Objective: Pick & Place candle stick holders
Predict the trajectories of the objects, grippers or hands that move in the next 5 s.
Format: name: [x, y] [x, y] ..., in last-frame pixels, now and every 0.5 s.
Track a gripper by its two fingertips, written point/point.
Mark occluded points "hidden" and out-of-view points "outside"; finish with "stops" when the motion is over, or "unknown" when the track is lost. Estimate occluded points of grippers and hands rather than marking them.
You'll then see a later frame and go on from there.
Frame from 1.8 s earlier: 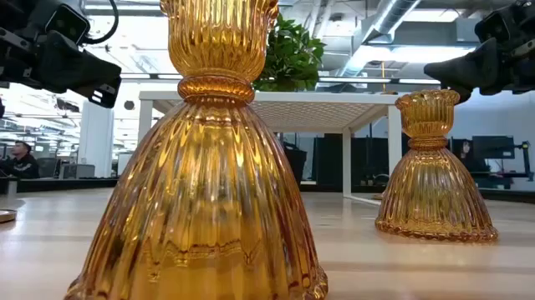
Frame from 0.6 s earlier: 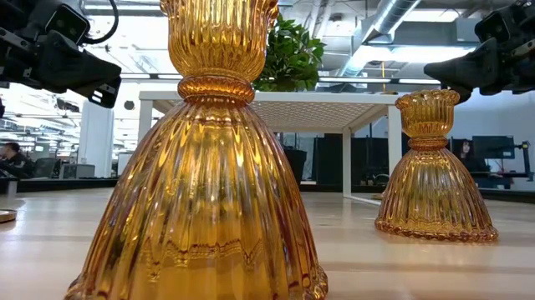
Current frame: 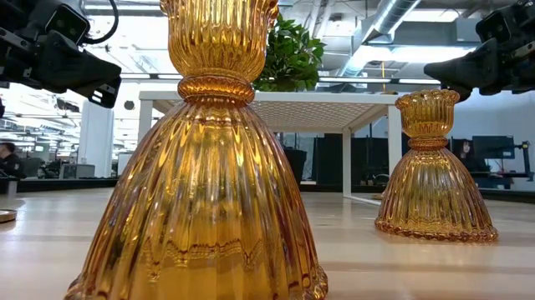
robot's left gripper: [121, 75]/[120, 75] [121, 74]/[120, 74] [122, 72]/[121, 72] [123, 69]/[122, 69] [123, 68]/[122, 67] [123, 67]/[122, 67] [124, 65]/[123, 65] [124, 65]/[123, 64] [124, 64]/[123, 63] [124, 64]/[123, 63] [72, 37]/[72, 37]
robot's right gripper: [424, 71]/[424, 71] [424, 72]/[424, 72] [424, 71]/[424, 71] [423, 71]/[423, 71] [424, 70]/[424, 70] [424, 70]/[424, 70] [424, 70]/[424, 70] [424, 52]/[424, 52] [430, 52]/[430, 52] [418, 71]/[418, 71] [418, 61]/[418, 61]

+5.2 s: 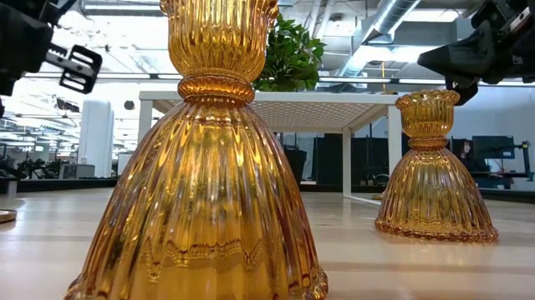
brass candlestick holder: [3, 214] [3, 214] [3, 214] [3, 214] [3, 214] [1, 136] [9, 72] [22, 37] [75, 8] [199, 8] hidden
robot's left gripper: [15, 20]/[14, 19] [27, 66]/[13, 59] [19, 59]/outside [19, 44]/outside outside outside [79, 42]/[75, 39] outside outside outside [225, 35]/[225, 34]

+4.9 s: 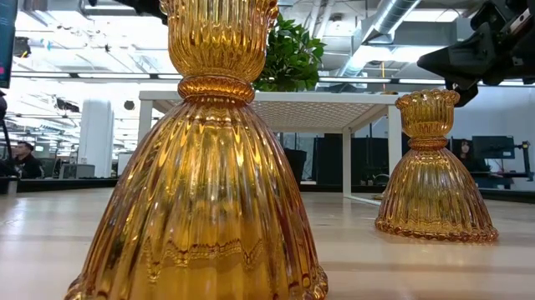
robot's left gripper: [224, 26]/[224, 25] [235, 59]/[236, 59] [239, 67]/[240, 65] [232, 58]/[235, 53] [207, 43]/[209, 33] [177, 18]/[174, 11] outside outside outside outside outside
robot's right gripper: [418, 61]/[418, 61] [418, 61]/[418, 61] [418, 61]/[418, 61] [418, 61]/[418, 61] [418, 64]/[418, 64] [418, 64]/[418, 64] [415, 71]/[415, 71] [416, 113]/[416, 113] [413, 143]/[416, 147] [401, 149]/[406, 153] [389, 159]/[396, 162]

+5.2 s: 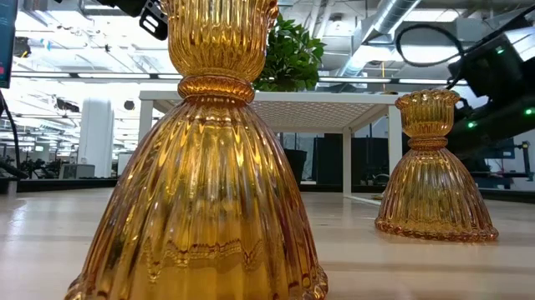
brass candlestick holder: [397, 158] [397, 158] [405, 141] [412, 124] [409, 75] [384, 33] [354, 19] [339, 15] [330, 13] [325, 11] [324, 10]
robot's right gripper: [387, 164]/[394, 167] [373, 179]/[380, 180] [377, 176]/[378, 176] [391, 158]/[391, 158] [396, 105]/[396, 105] [367, 56]/[367, 56] [331, 41]/[331, 41] [313, 47]/[313, 47] [305, 37]/[305, 37] stops

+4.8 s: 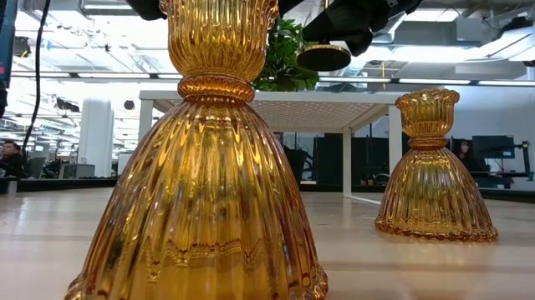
brass candlestick holder: [325, 11] [323, 9] [321, 7] [317, 4] [306, 3] [294, 3] [283, 2] hidden hidden hidden hidden
robot's left gripper: outside outside outside outside outside outside outside [214, 0]/outside [210, 26]/[210, 26] [210, 47]/[210, 47] [207, 56]/[209, 52]
robot's right gripper: [305, 34]/[305, 34] [303, 29]/[303, 29] [302, 29]/[302, 30] [298, 20]/[298, 20] [298, 20]/[298, 20] [306, 15]/[305, 22] outside [372, 15]/[372, 15] [373, 25]/[373, 25] stops

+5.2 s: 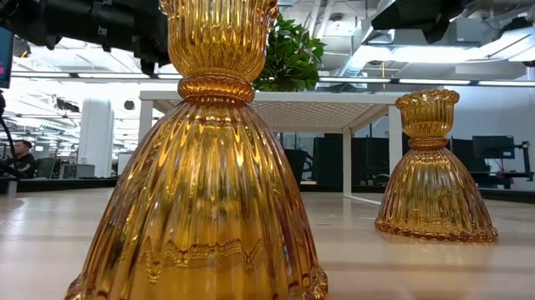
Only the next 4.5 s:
robot's left gripper: [205, 49]/[207, 45] [192, 44]/[193, 39] outside [123, 47]/[123, 46] [103, 61]/[103, 61] [120, 19]/[120, 19] outside [133, 112]/[133, 111] [192, 138]/[195, 137] [184, 134]/[188, 133]
robot's right gripper: [374, 24]/[374, 24] [375, 26]/[375, 26] [376, 28]/[376, 28] [376, 28]/[376, 28] [376, 28]/[376, 28] [375, 24]/[375, 24] outside [369, 4]/[369, 4] stops

